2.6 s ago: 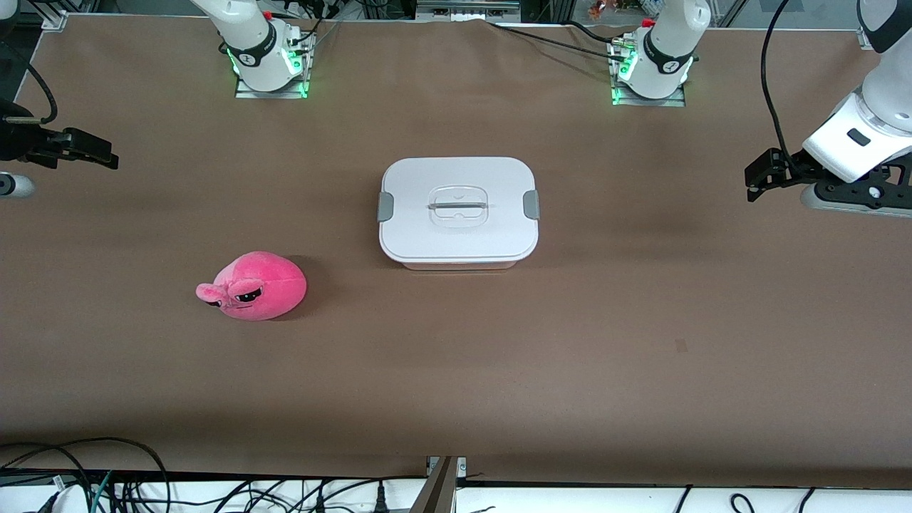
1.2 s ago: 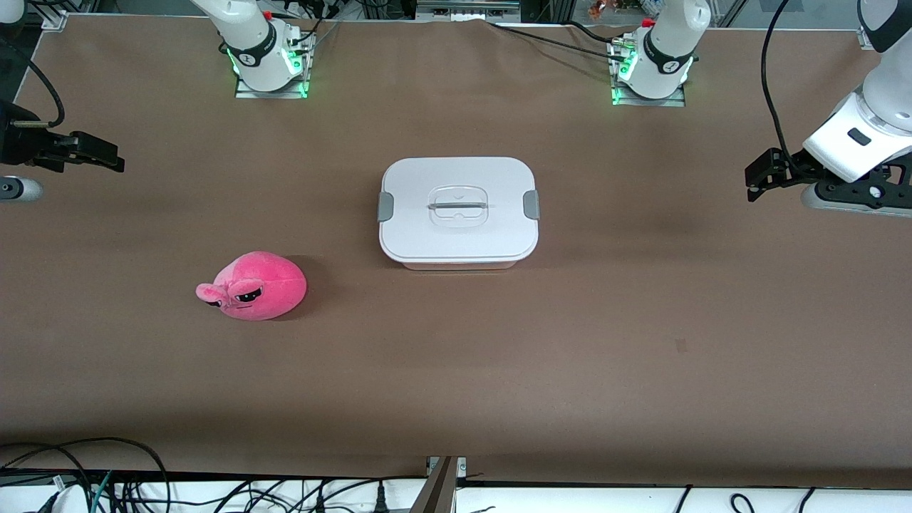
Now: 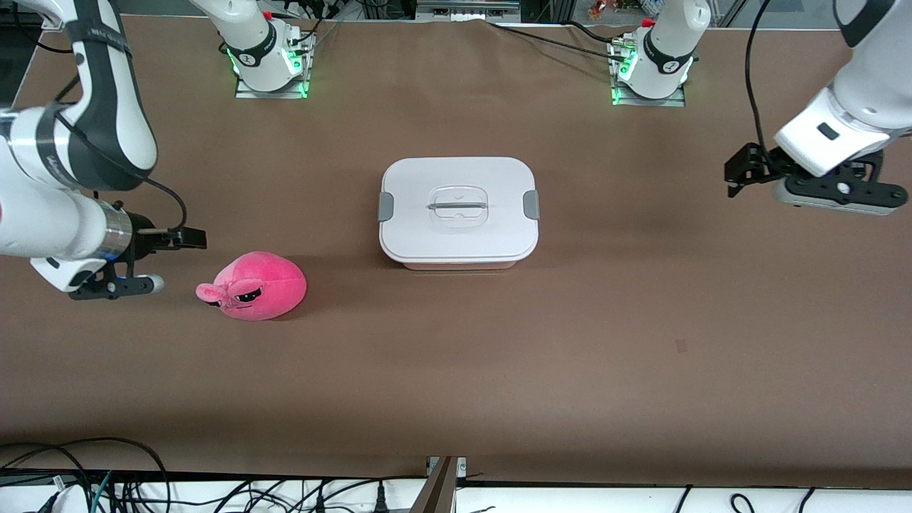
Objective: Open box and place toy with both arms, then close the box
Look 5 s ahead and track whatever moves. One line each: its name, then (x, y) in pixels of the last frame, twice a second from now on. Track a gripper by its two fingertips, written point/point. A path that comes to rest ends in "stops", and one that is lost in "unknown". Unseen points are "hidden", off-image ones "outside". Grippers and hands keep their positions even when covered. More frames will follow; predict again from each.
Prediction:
pink plush toy: (255, 286) (255, 286) (255, 286) (255, 286) (256, 286) (258, 286) (258, 287) (258, 288) (265, 281) (305, 245) (341, 219)
white box lid with grey clips: (457, 209) (457, 209) (457, 209) (457, 209) (457, 209) (457, 209) (458, 208) (459, 202) (516, 201) (621, 231) (659, 238)
robot's left gripper: (729, 196)/(789, 205) (660, 178)/(713, 195) (573, 180)/(614, 210) (472, 200)/(493, 239) (445, 187)/(457, 227) (451, 196)/(462, 230) (457, 210)/(459, 216) (454, 201)/(455, 204) (513, 189)/(514, 193) (625, 230)/(626, 234) (661, 239)/(660, 242)
robot's right gripper: (156, 247)/(202, 243) (176, 259)/(221, 255) (194, 269)/(237, 264) (203, 272)/(245, 267) (208, 274)/(249, 269) (215, 277)/(252, 272) (236, 276)/(244, 275) (237, 276)/(241, 276) (233, 274)/(237, 274) (276, 233)/(280, 232) (326, 202)/(329, 200)

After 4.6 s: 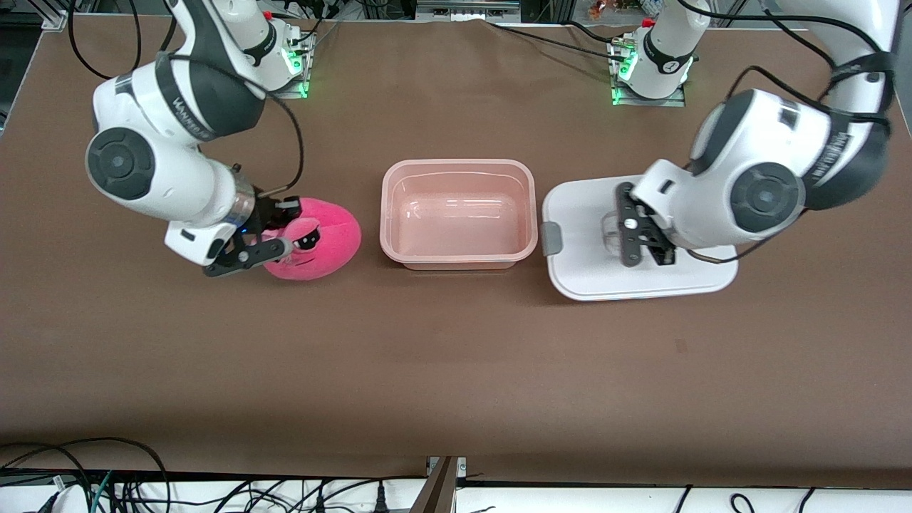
pink plush toy: (312, 238) (345, 215) (363, 203) (391, 208) (439, 223) (435, 224) hidden hidden hidden hidden hidden
white box lid with grey clips: (640, 237) (659, 237) (660, 235) (658, 235) (657, 235) (639, 231) (560, 219) (481, 207) (459, 209) (457, 215) (464, 217)
robot's left gripper: (640, 235)/(640, 239) (661, 239)/(661, 243) (665, 239)/(664, 243) (663, 239)/(662, 242) (663, 238)/(662, 242) (649, 234)/(649, 238) (563, 208)/(562, 212) (480, 204)/(479, 207) (461, 212)/(460, 215) (454, 211)/(454, 214) (464, 218)/(463, 221)
robot's right gripper: (285, 226)/(288, 225) (333, 195)/(336, 193) (355, 181)/(358, 179) (389, 188)/(402, 177) (406, 168)/(444, 144) (286, 210)/(341, 196) (146, 246)/(207, 247) (89, 241)/(144, 249) (58, 210)/(110, 220) (79, 211)/(131, 218) (49, 192)/(103, 198)

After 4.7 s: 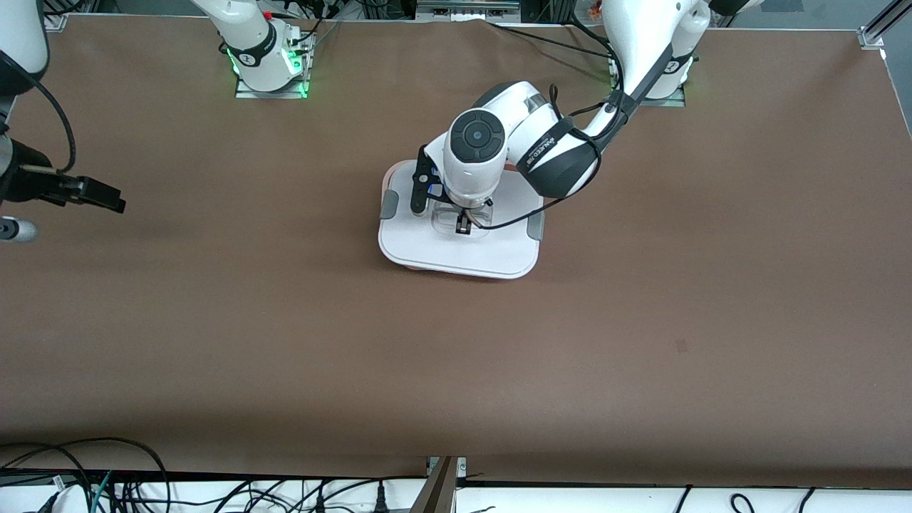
robot's left gripper: (461, 218)/(460, 221) (470, 210)/(470, 213) (470, 208)/(469, 211) (462, 209)/(462, 213) (456, 204)/(457, 207) (459, 208)/(459, 211) (457, 209)/(457, 214) (464, 190)/(466, 224) (566, 181)/(589, 226) (676, 194)/(719, 234) (723, 198)/(784, 214)

